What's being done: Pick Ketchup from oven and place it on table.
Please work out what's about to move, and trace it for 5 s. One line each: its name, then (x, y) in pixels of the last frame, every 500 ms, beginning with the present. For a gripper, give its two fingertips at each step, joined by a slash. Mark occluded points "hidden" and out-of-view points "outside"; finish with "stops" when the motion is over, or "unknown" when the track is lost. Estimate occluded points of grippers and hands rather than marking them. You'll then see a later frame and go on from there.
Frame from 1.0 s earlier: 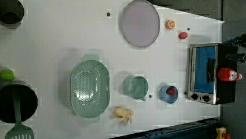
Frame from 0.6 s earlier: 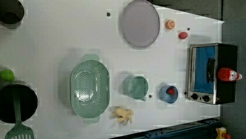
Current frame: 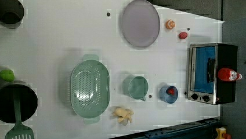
red ketchup bottle: (229, 74) (229, 74) (229, 74) (226, 74) (237, 66) (214, 49) (164, 71) (170, 72) (165, 67) (160, 66) (160, 66)
black robot gripper: outside outside outside (232, 68)/(233, 81) (240, 60)/(245, 71) (214, 37)/(224, 51) (162, 60)/(174, 69) (168, 64)/(178, 73) (166, 60)/(175, 71) (174, 58)/(180, 73) (191, 59)/(199, 75)

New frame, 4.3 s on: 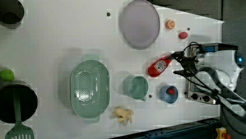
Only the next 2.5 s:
black robot gripper: (167, 58)/(173, 72) (185, 59)/(193, 74) (203, 60)/(212, 77) (220, 61)/(231, 79) (222, 59)/(233, 77) (223, 57)/(233, 75)

